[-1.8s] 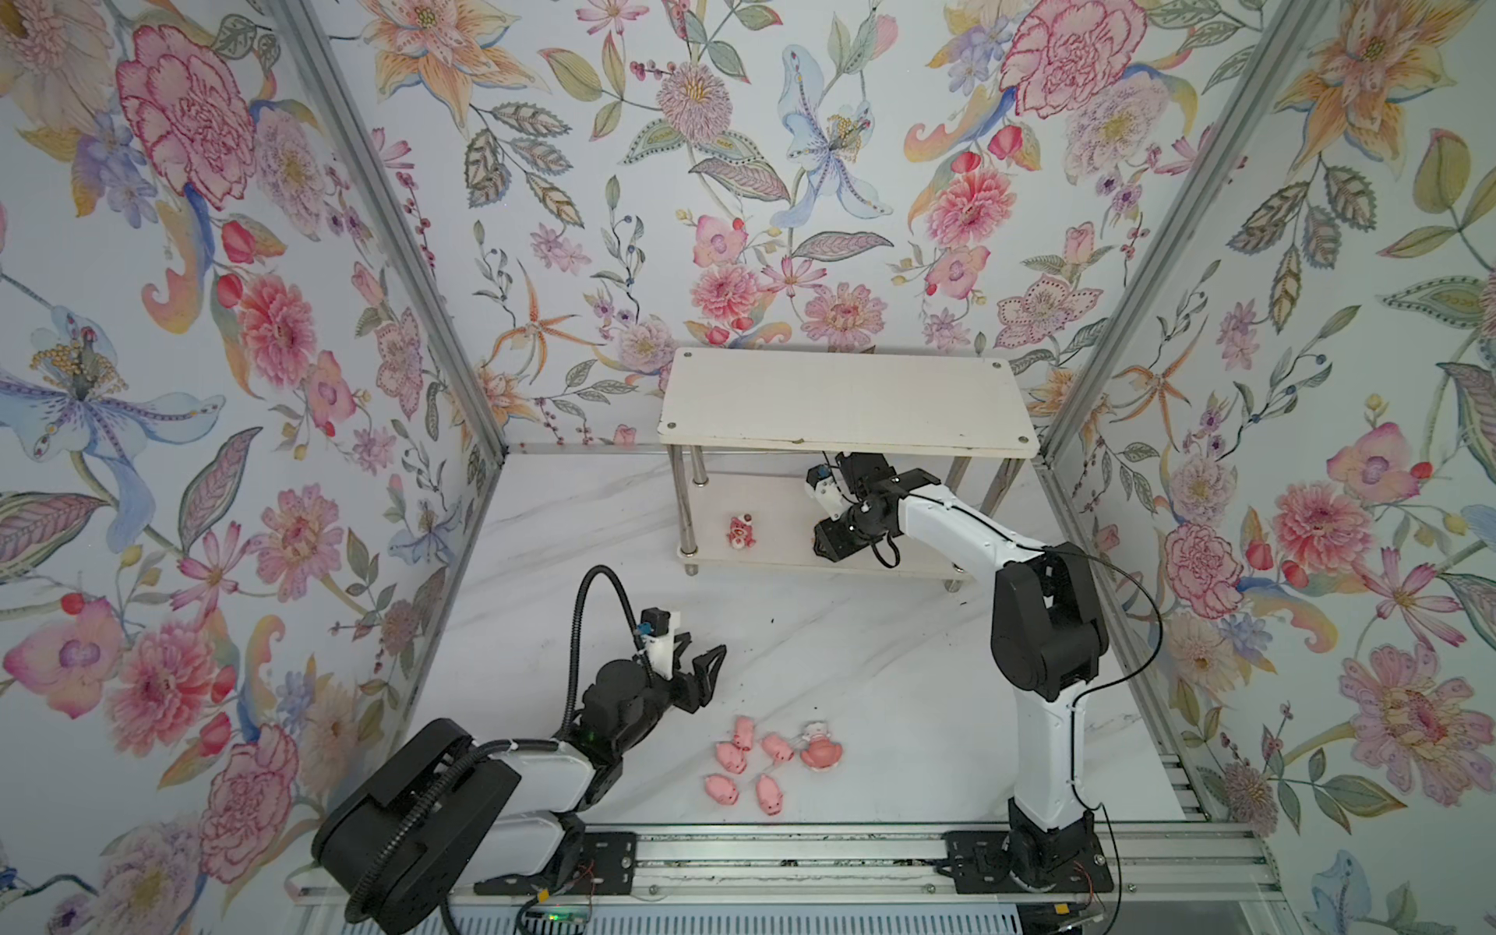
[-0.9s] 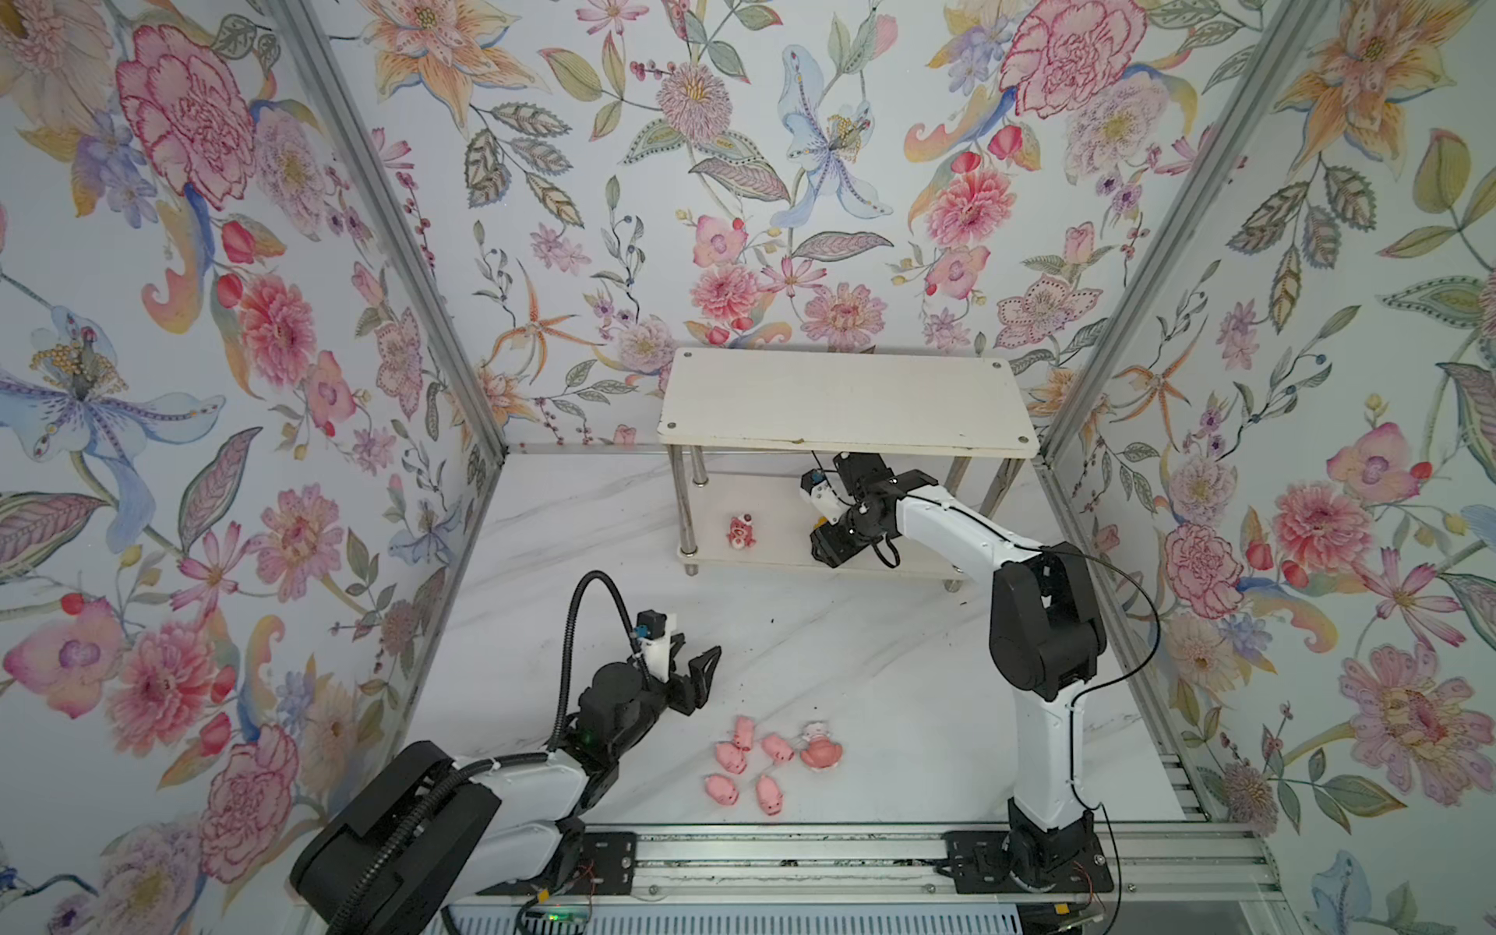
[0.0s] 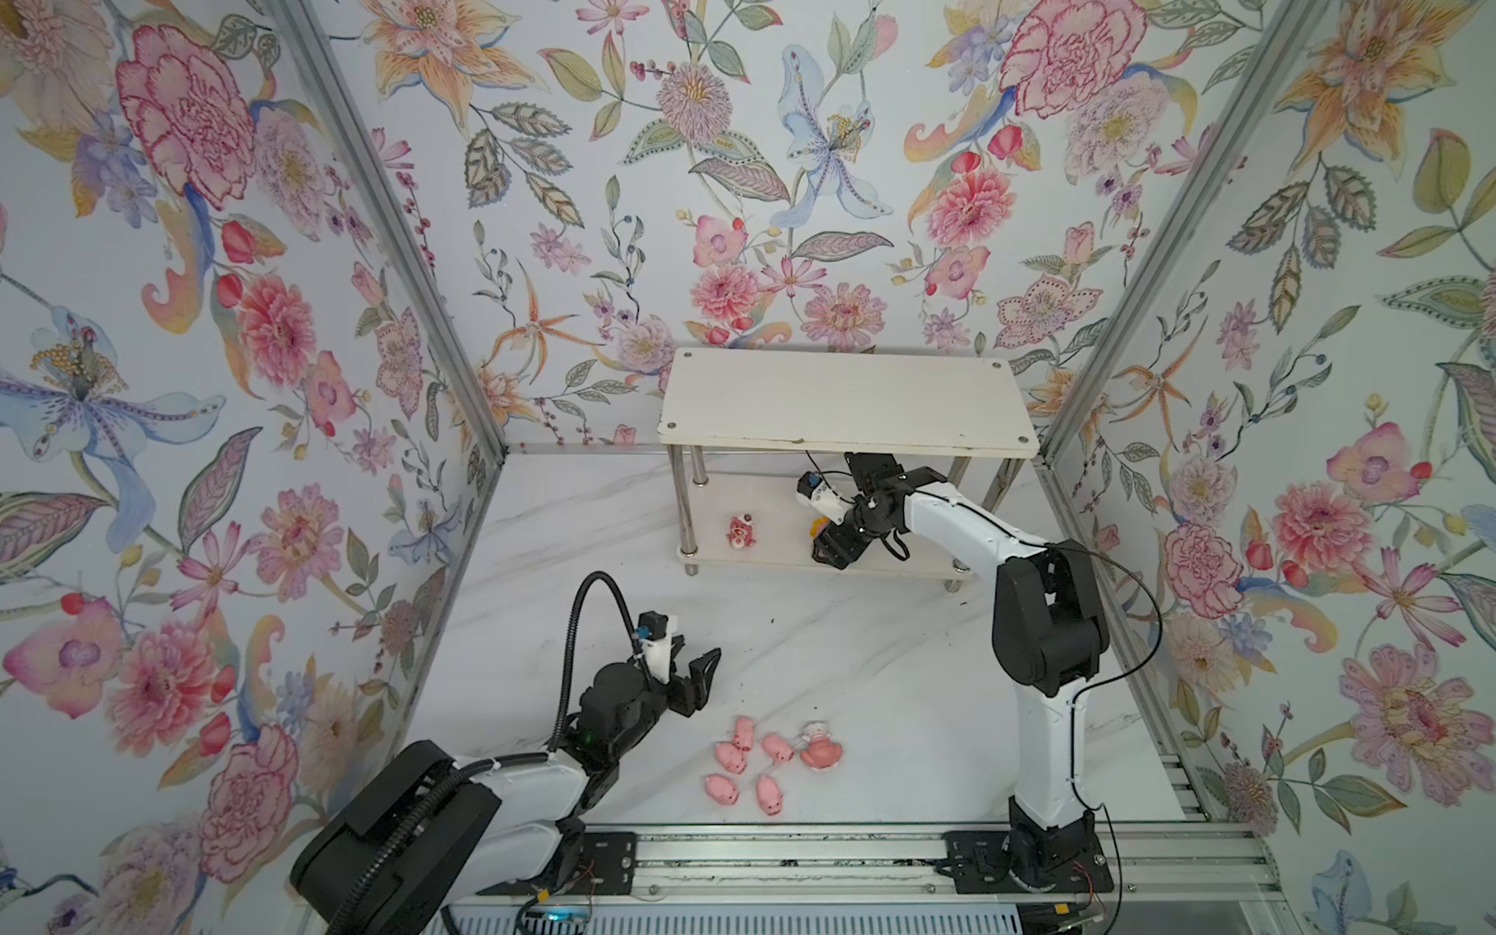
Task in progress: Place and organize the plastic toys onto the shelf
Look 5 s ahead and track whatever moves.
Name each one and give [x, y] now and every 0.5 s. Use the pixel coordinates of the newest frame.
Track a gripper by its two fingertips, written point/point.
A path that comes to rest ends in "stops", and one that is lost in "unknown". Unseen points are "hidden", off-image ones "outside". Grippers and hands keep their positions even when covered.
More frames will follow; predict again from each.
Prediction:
round pink and white toy: [818, 748] [818, 748] [818, 748] [818, 748] [818, 748] [818, 748] hidden hidden [851, 774] stops
robot's right gripper: [814, 557]/[835, 532] [808, 559]/[837, 536] [821, 556]/[854, 538] [843, 588]/[877, 574] [842, 668]/[863, 656] [819, 766]/[848, 737] [810, 768]/[840, 732] [805, 747]/[825, 723] [823, 755]/[847, 739] [835, 802]/[860, 792] [826, 758]/[861, 741]

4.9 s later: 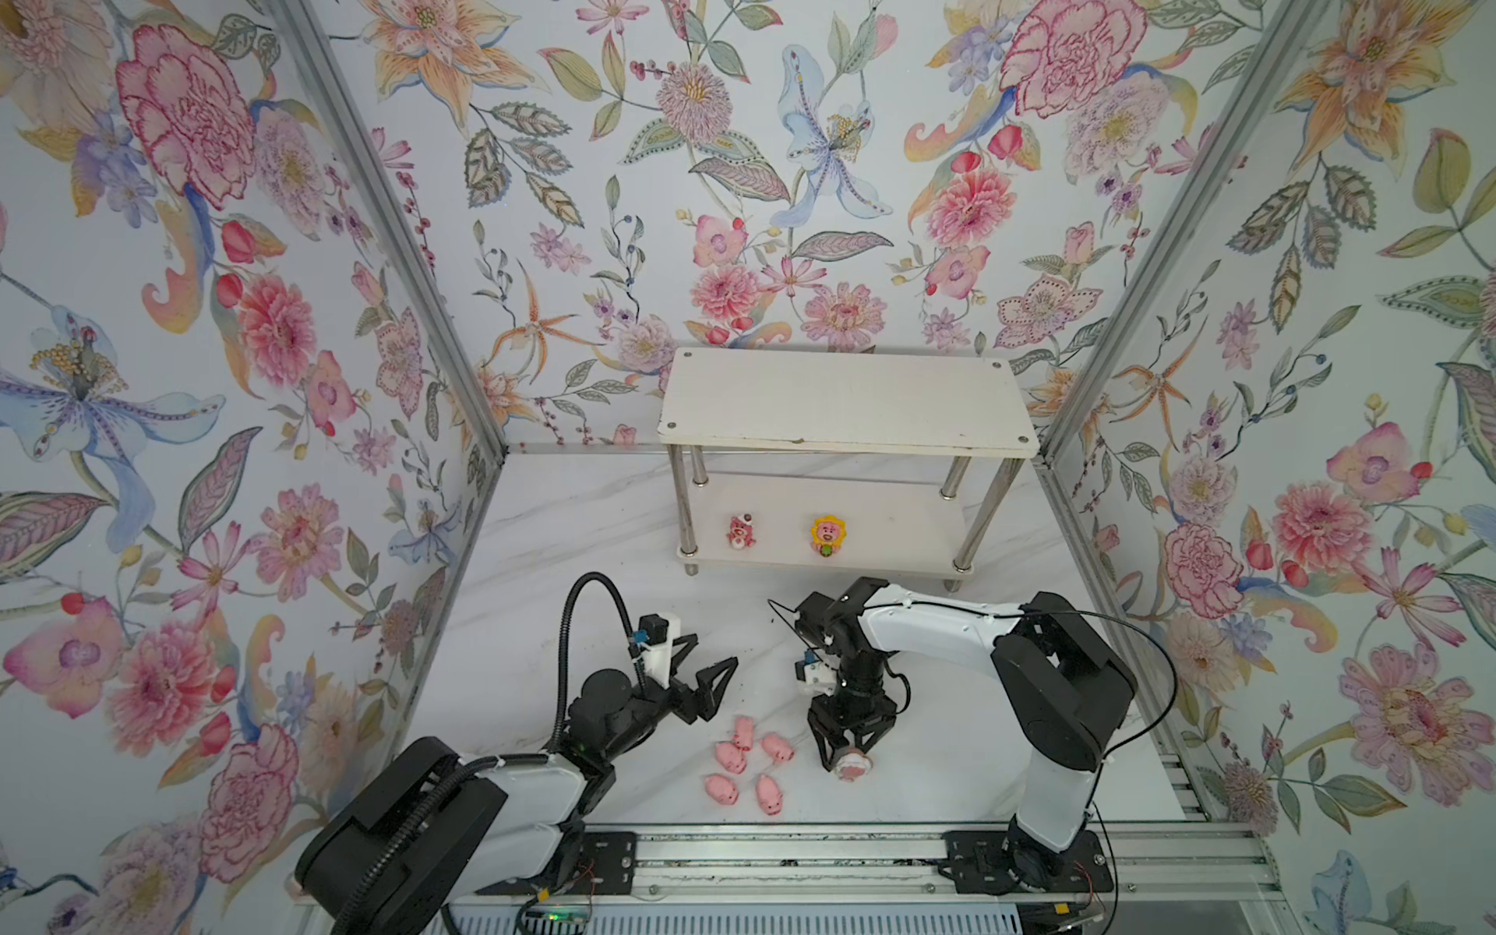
round pink and white toy: [851, 762] [851, 762] hidden hidden hidden hidden hidden hidden [815, 711] stops
robot's right gripper: [828, 769]/[859, 756] [830, 726]/[884, 698] [826, 765]/[888, 742] [824, 761]/[875, 755] [847, 761]/[879, 764] [849, 720]/[874, 719] [796, 712]/[812, 703] [781, 713]/[805, 695] [804, 715]/[837, 693] [838, 741]/[839, 741] [842, 720]/[843, 720]

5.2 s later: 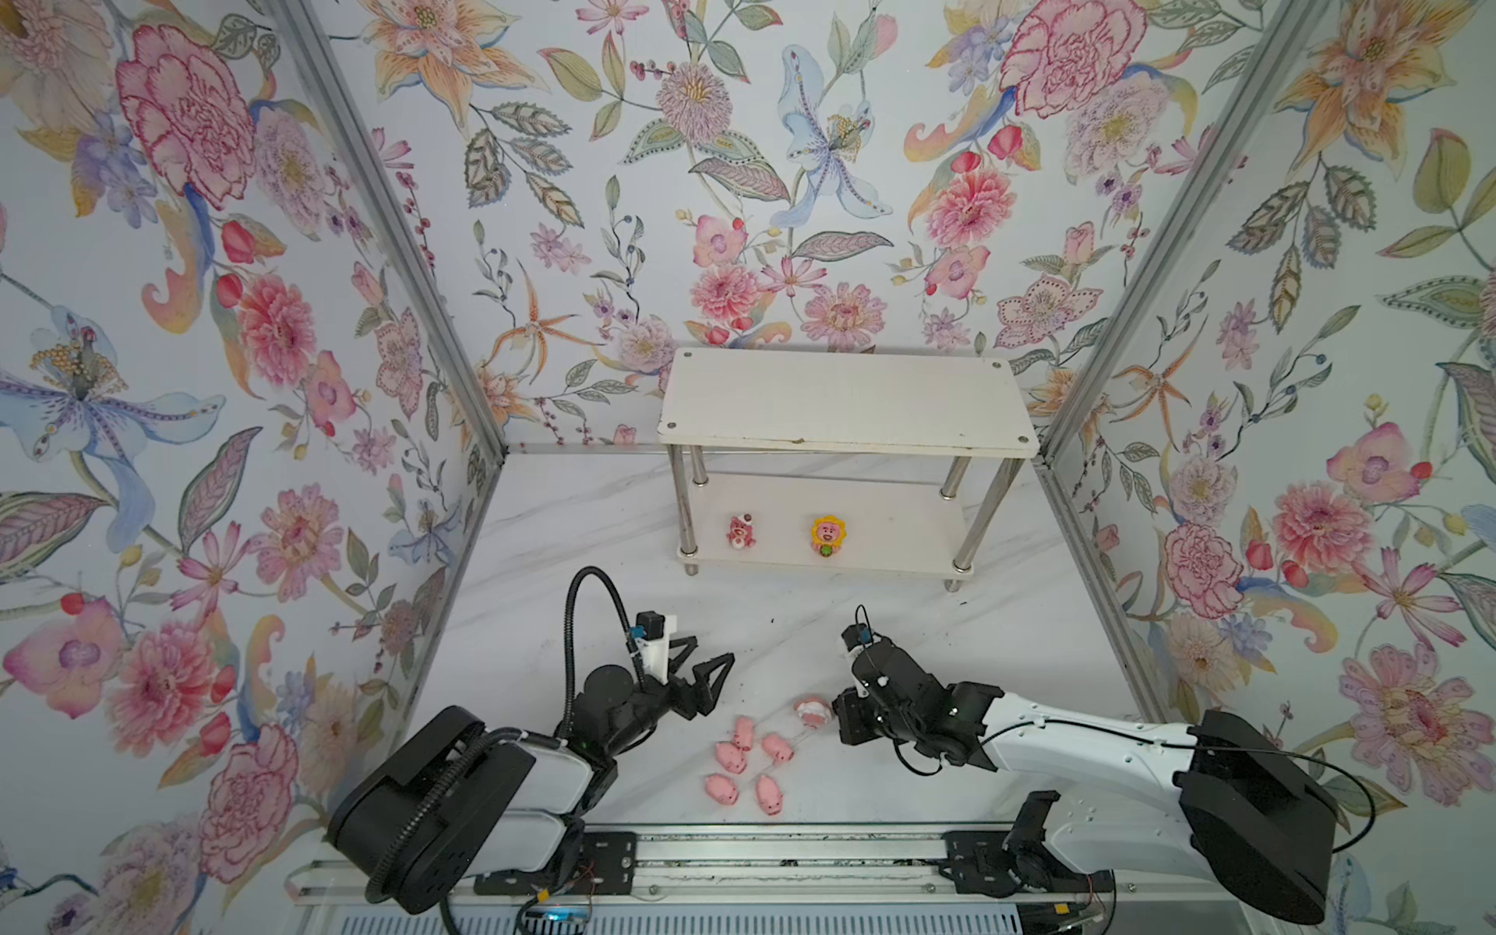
robot's right gripper: [834, 707]/[835, 707] [840, 696]/[840, 696] [836, 740]/[836, 739] [837, 714]/[838, 714] [838, 740]/[839, 740] [831, 716]/[832, 716] [819, 723]/[843, 714] [782, 714]/[828, 692] [788, 709]/[826, 695] [795, 704]/[827, 695] [839, 645]/[872, 643]

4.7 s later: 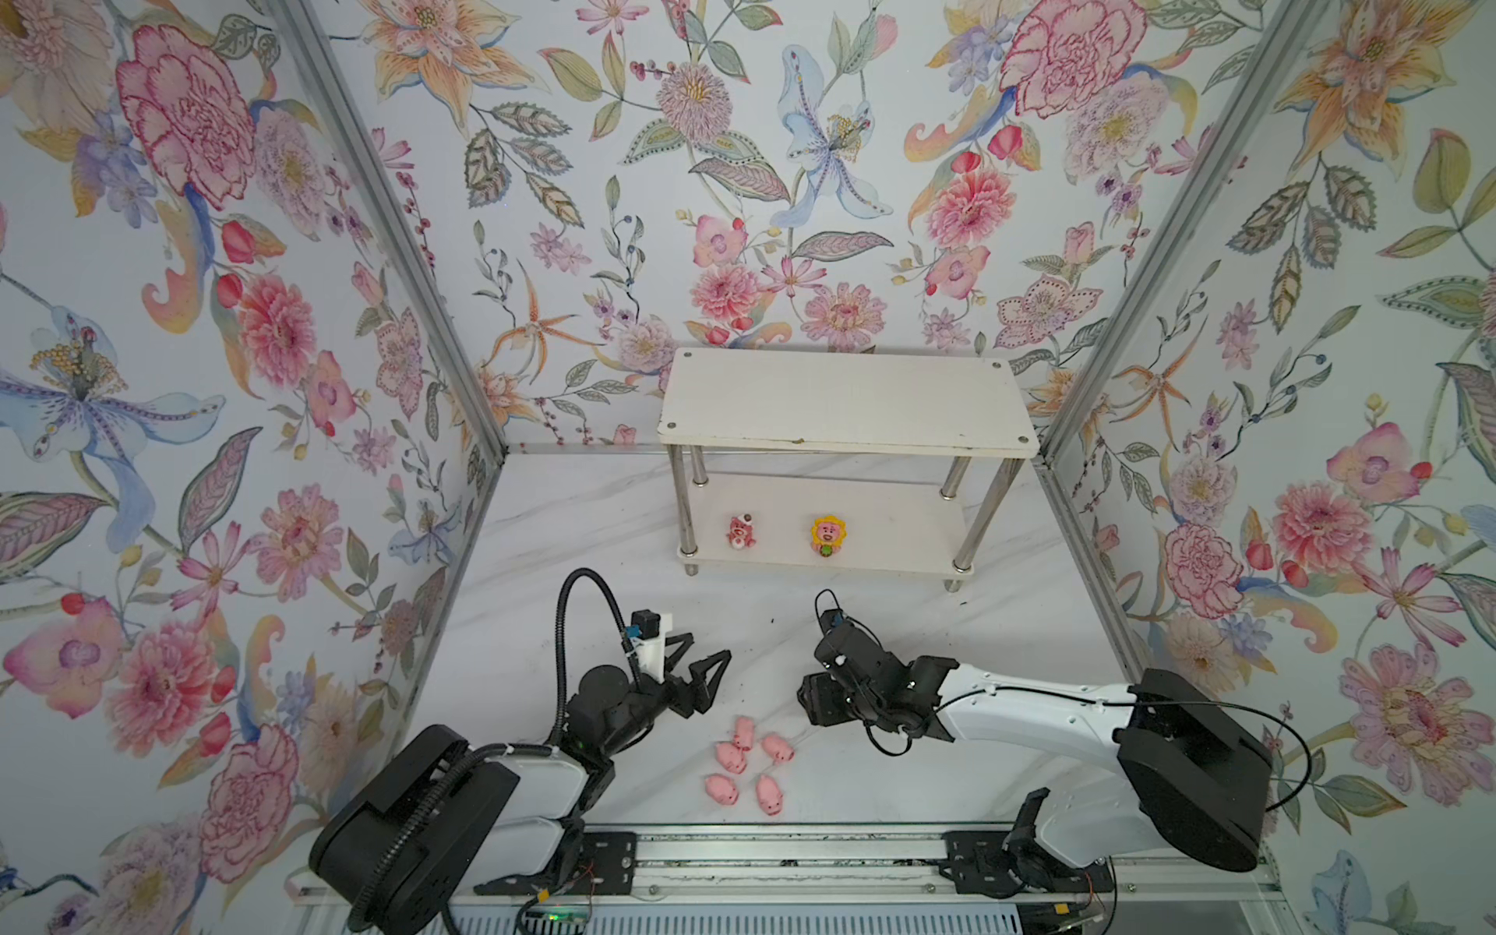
robot's right gripper: [801, 696]/[833, 689] [867, 596]/[899, 595] [876, 560]/[907, 557] [878, 549]/[909, 547] [885, 542]/[916, 540] [882, 541]/[920, 539] [882, 541]/[934, 538] [892, 581]/[947, 580] [841, 700]/[845, 698] [787, 729]/[787, 729] [774, 732]/[775, 732]

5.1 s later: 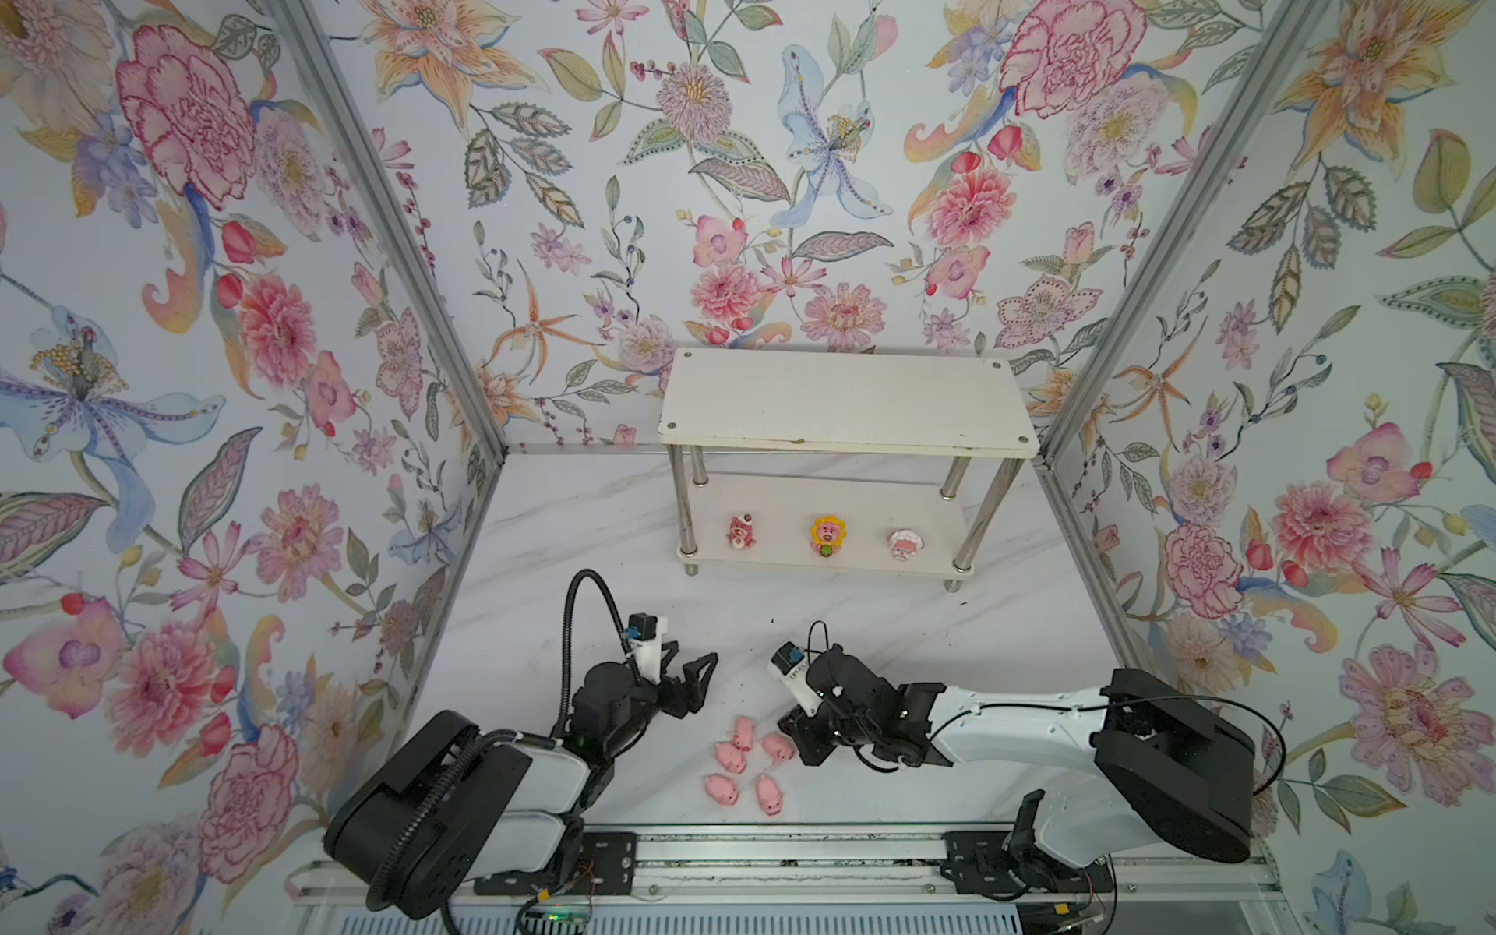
pink toy pig: [778, 748] [778, 748] [777, 752] [776, 753] [774, 751] [772, 746] [768, 741] [772, 733] [806, 686] [931, 494] [986, 432]
robot's right gripper: [780, 727]/[781, 726] [791, 723]/[792, 722] [780, 735]/[781, 735] [797, 717]/[798, 716] [778, 752]/[778, 751] [806, 732]/[807, 732] [781, 750]/[808, 726] [758, 749]/[782, 725] [789, 714]/[799, 706] [921, 509]/[933, 505] [977, 433]/[988, 429]

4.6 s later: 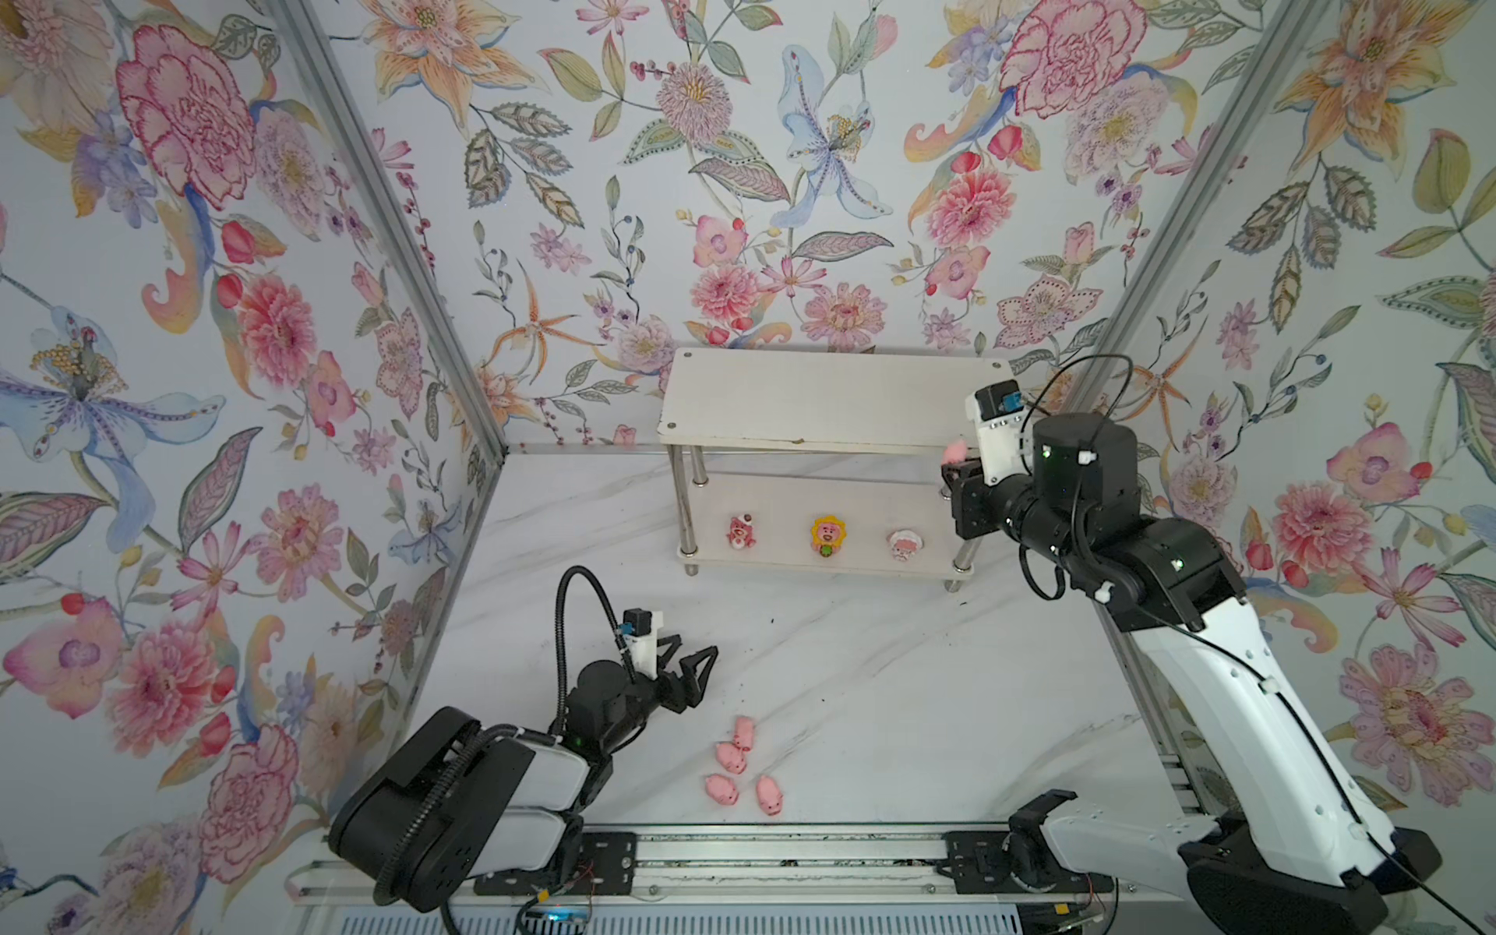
pink toy pig: [956, 456] [993, 425] [984, 418] [984, 421] [984, 421] [984, 421] [984, 421] [984, 421] [984, 421] hidden hidden
robot's right gripper: [942, 471]/[955, 468] [982, 432]/[992, 429] [975, 428]/[986, 424] [966, 431]/[1003, 420] [964, 448]/[1014, 432] [846, 655]/[872, 630] [755, 805]/[782, 763] [755, 801]/[773, 779] [794, 676]/[807, 666] [883, 450]/[898, 443] [919, 420]/[933, 415]

